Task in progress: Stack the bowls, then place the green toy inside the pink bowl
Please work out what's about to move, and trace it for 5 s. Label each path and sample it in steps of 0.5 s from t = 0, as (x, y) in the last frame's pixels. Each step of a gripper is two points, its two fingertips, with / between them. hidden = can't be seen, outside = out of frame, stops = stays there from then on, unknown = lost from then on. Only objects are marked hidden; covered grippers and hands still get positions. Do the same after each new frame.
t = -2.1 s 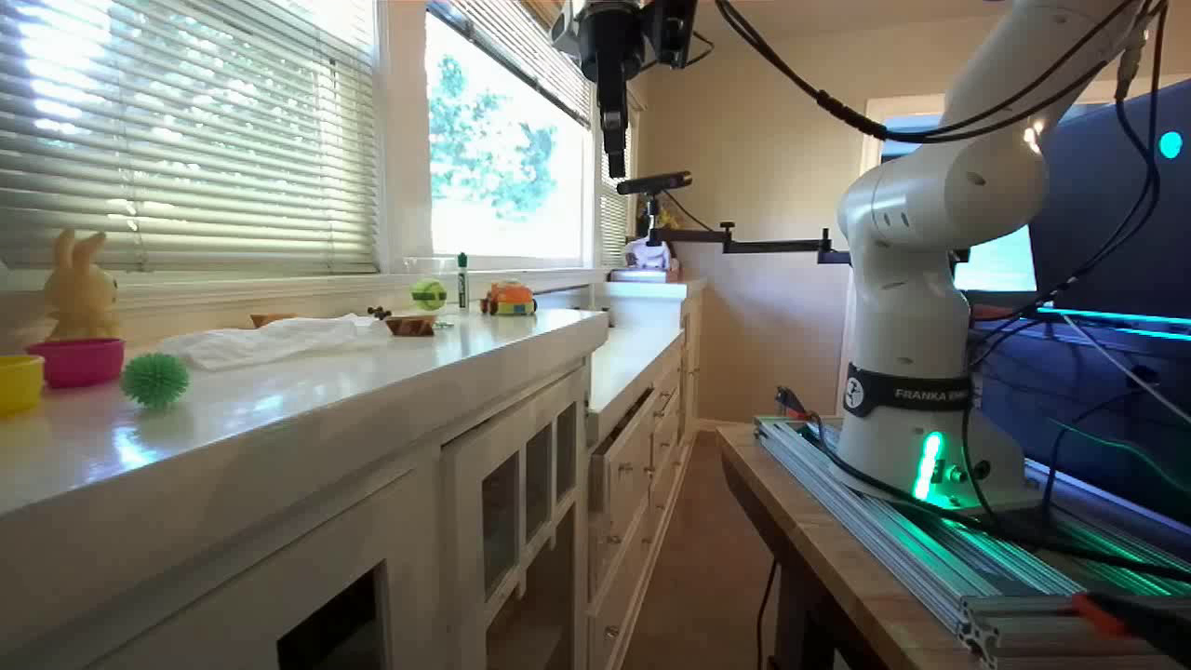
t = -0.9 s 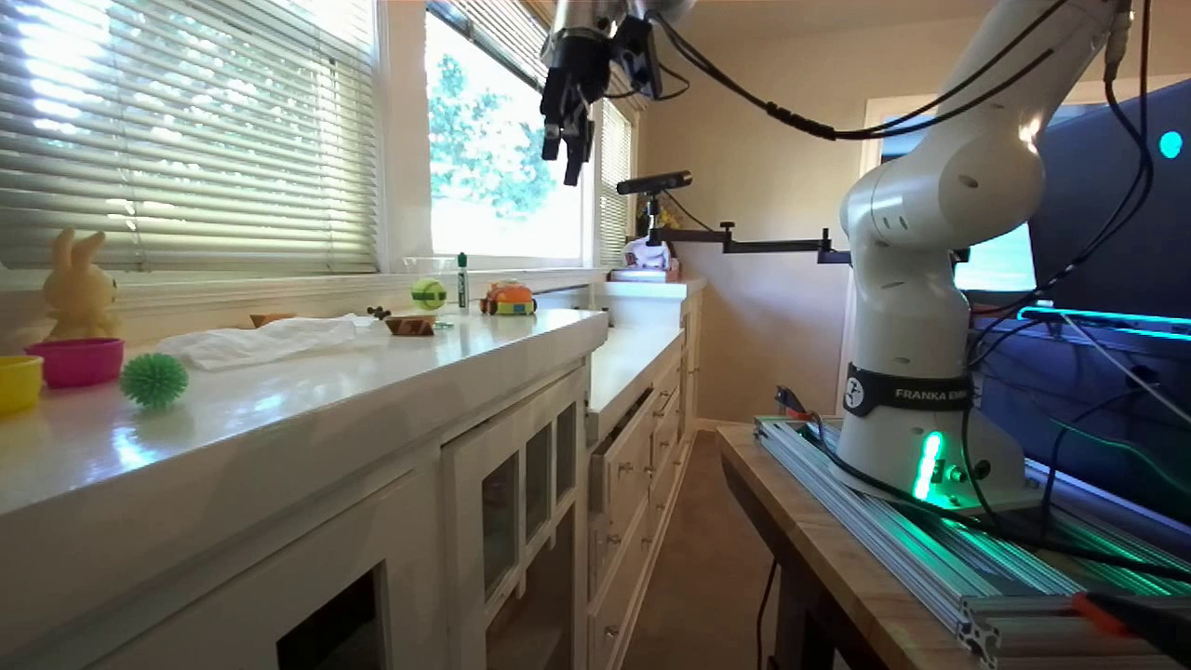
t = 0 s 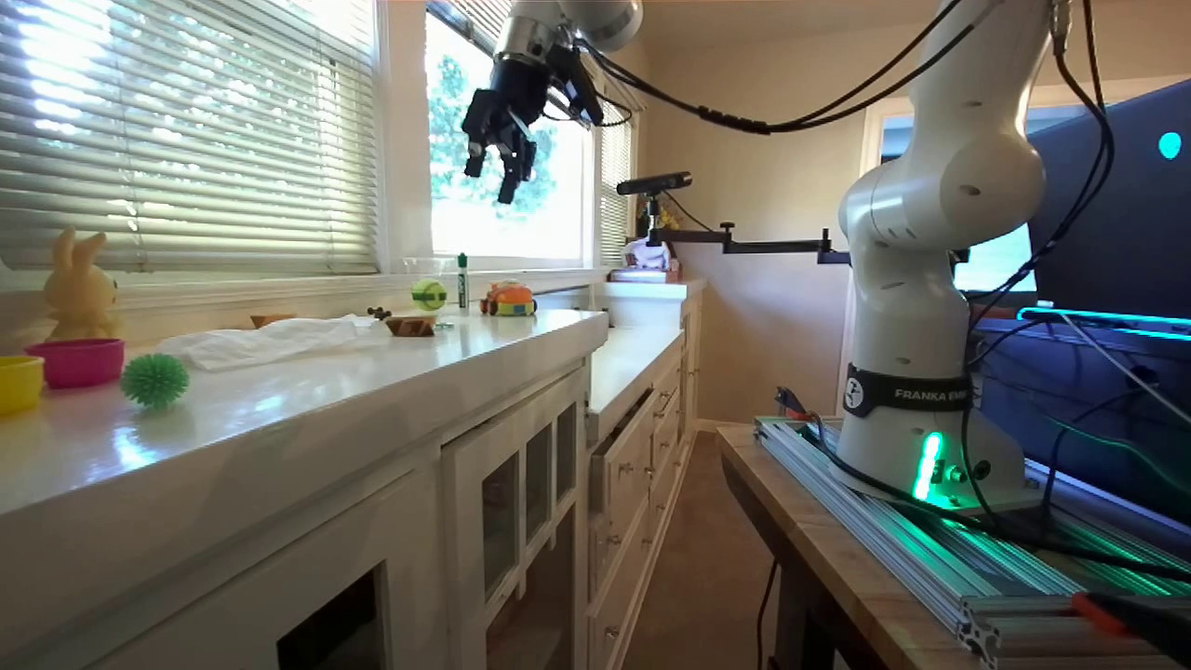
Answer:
gripper: (504, 204)/(474, 180) (469, 206)/(451, 188) (401, 204)/(392, 190) (332, 204)/(326, 191) (307, 203)/(300, 190) (303, 207)/(296, 194) (246, 212)/(241, 199) (194, 224)/(183, 199) (178, 236)/(160, 211) (193, 247)/(171, 228) (171, 277)/(135, 267)

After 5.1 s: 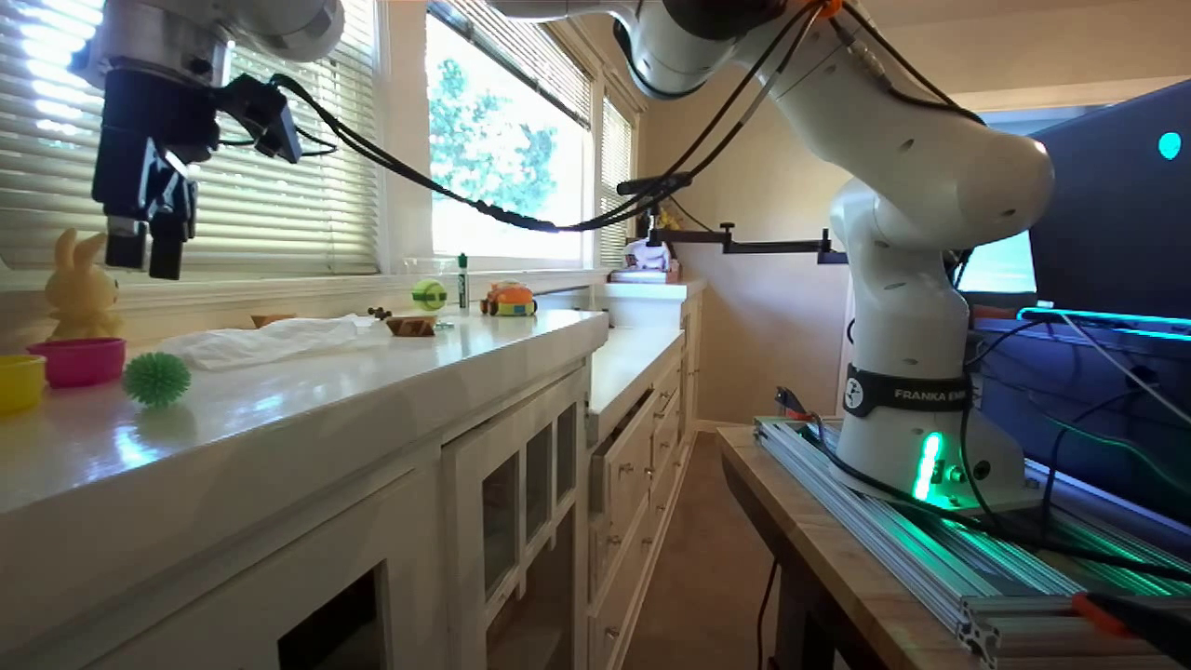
pink bowl: (76, 361) (76, 361) (76, 361) (76, 361) (76, 361) (76, 361) (77, 360) (75, 355) (61, 331) (47, 306) (42, 308)
gripper: (167, 279)/(130, 270) (151, 288)/(107, 284) (123, 309)/(74, 308) (103, 324)/(50, 326) (116, 330)/(67, 334) (126, 338)/(80, 343) (124, 349)/(83, 356) (120, 352)/(90, 357) (99, 319)/(68, 321) (90, 296)/(60, 294) (88, 300)/(61, 298)

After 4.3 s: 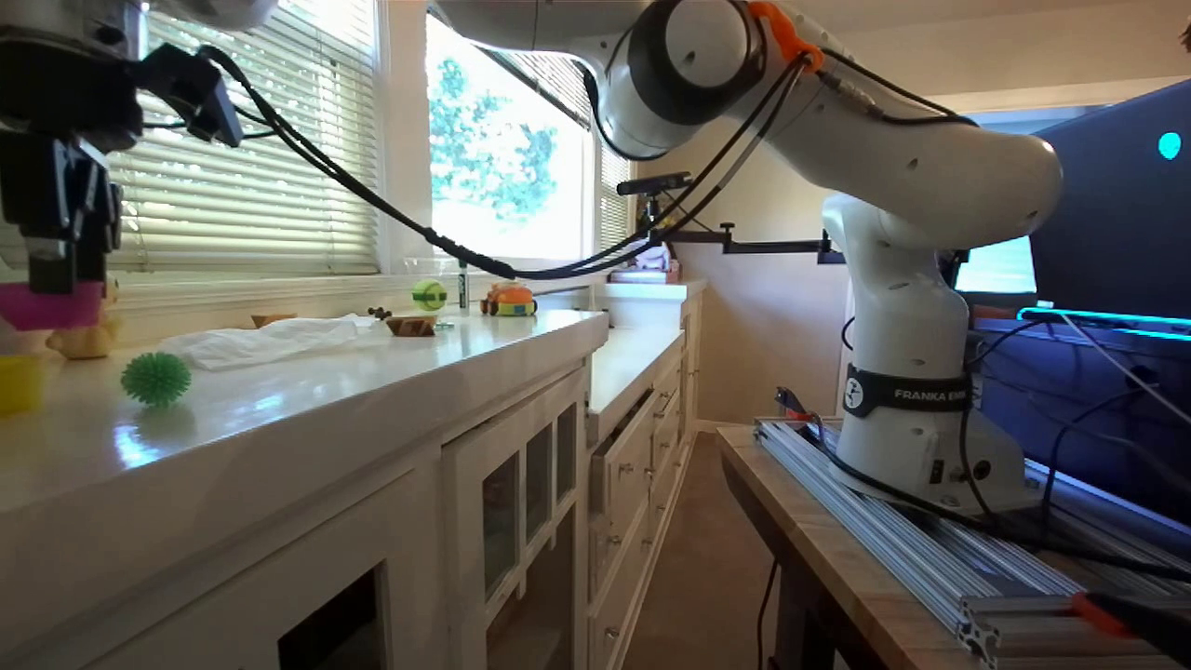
pink bowl: (48, 305) (44, 308) (39, 310) (30, 317) (18, 327) (13, 332) (10, 335) (7, 339) (4, 348) stops
gripper: (91, 298)/(60, 296) (89, 299)/(61, 297) (82, 304)/(57, 302) (69, 307)/(46, 307) (54, 320)/(34, 321) (34, 318)/(16, 319) (31, 322)/(15, 323) (32, 330)/(16, 332) (28, 321)/(6, 323) (30, 309)/(3, 311) (33, 312)/(7, 315)

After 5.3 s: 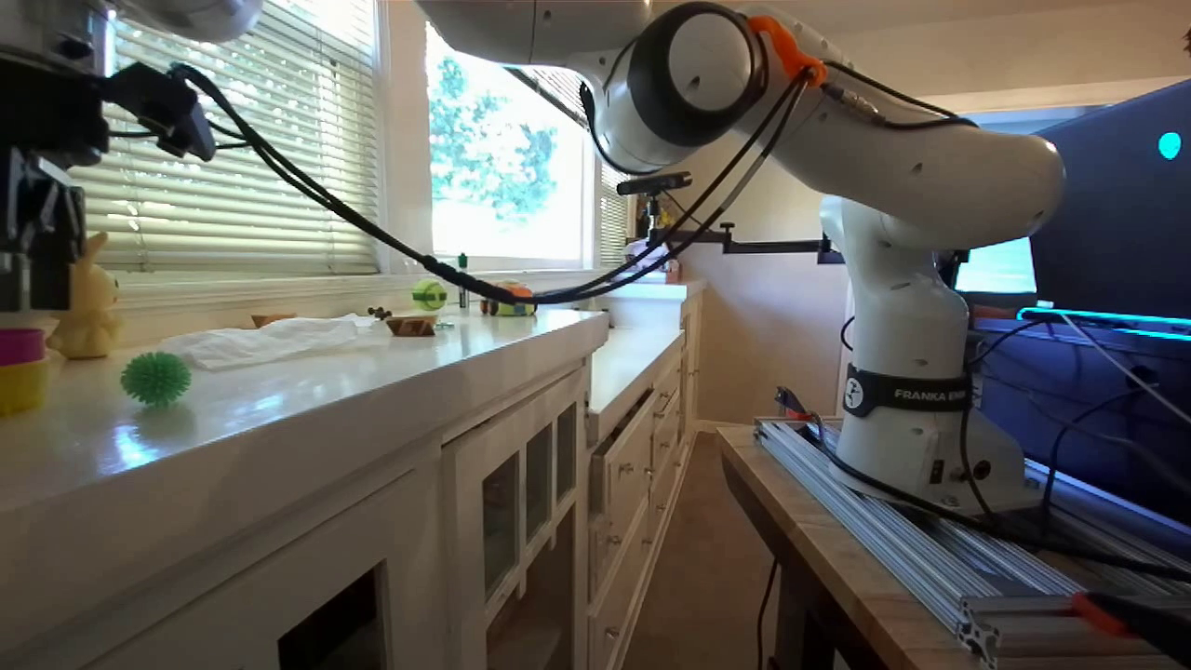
green spiky ball: (154, 380) (154, 380) (154, 380) (154, 380) (154, 380) (154, 380) (154, 380) (151, 380) (110, 383) (95, 383) (95, 383)
gripper: (54, 310)/(3, 313) (61, 306)/outside (45, 286)/outside (95, 307)/outside (140, 315)/(8, 332) (159, 359)/(41, 393) (160, 383)/(44, 424) (149, 381)/(19, 423) (145, 379)/outside (149, 375)/(0, 419) (158, 371)/(18, 414)

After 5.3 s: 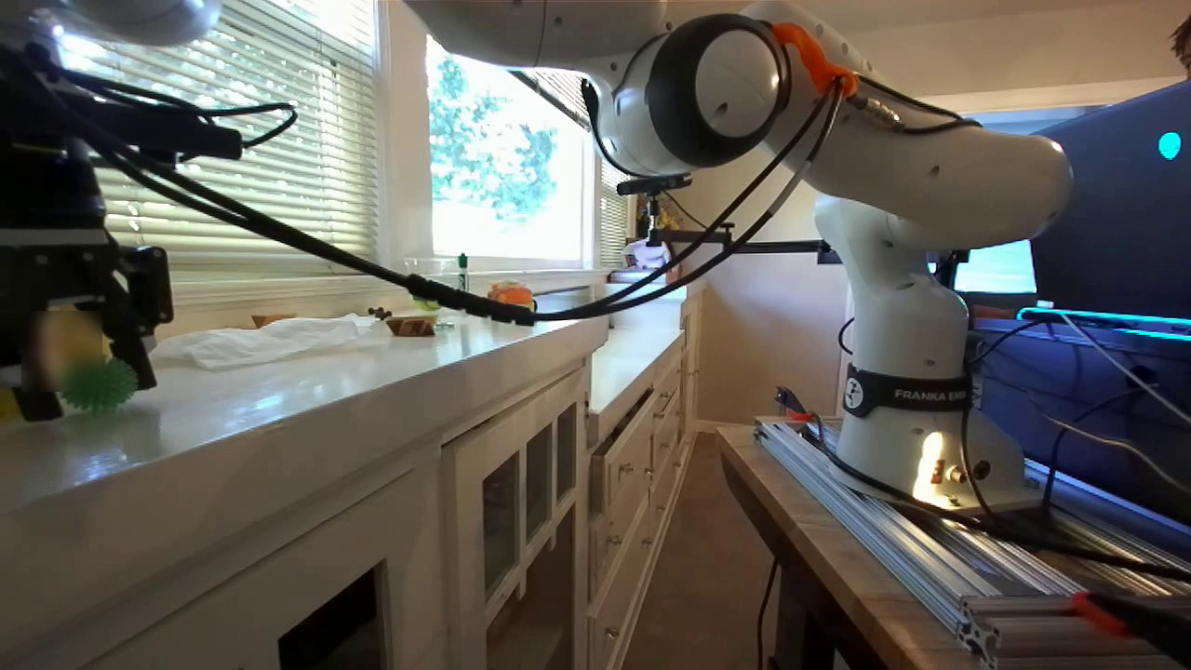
green spiky ball: (95, 383) (79, 368) (67, 322) (56, 275) (34, 264) (14, 293) (9, 330) hidden hidden hidden hidden
gripper: (145, 387)/(54, 417) (115, 385)/(70, 399) (87, 266)/(41, 272) (96, 256)/(53, 261) (64, 283)/(18, 288) (39, 298)/outside (37, 310)/outside (69, 298)/outside (41, 263)/outside (36, 192)/outside (39, 170)/outside

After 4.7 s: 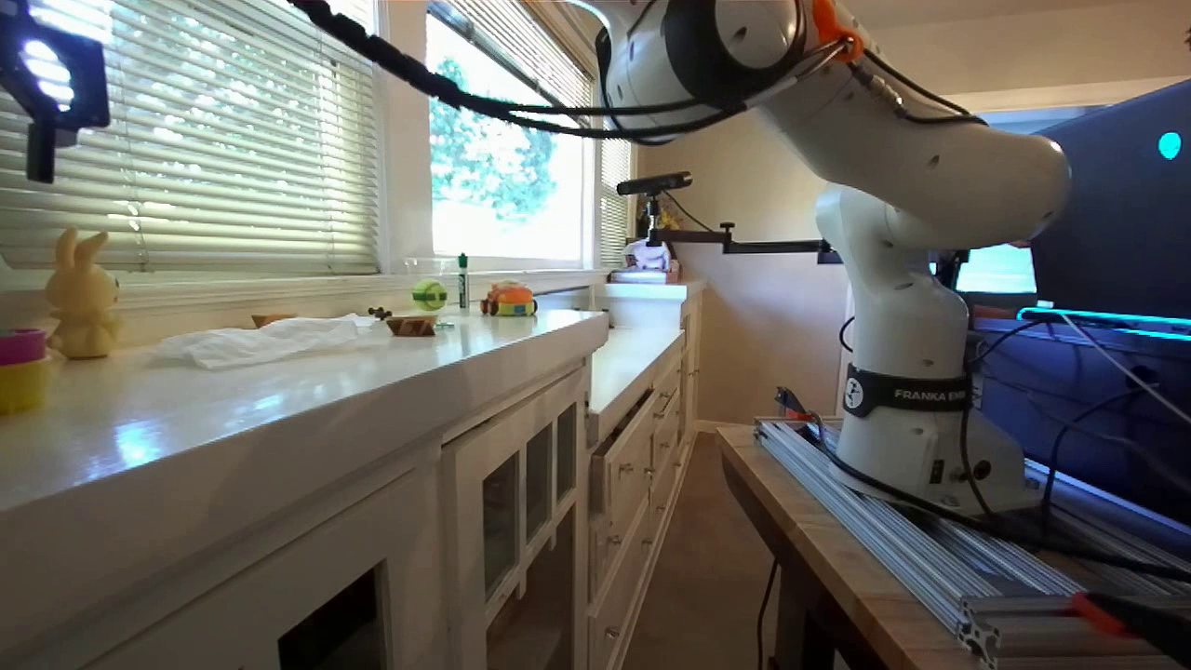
gripper: (35, 178)/outside (41, 170)/outside (53, 139)/outside (132, 69)/outside (70, 58)/outside (17, 79)/outside (17, 79)/outside (17, 79)/outside (16, 79)/outside (31, 88)/outside outside

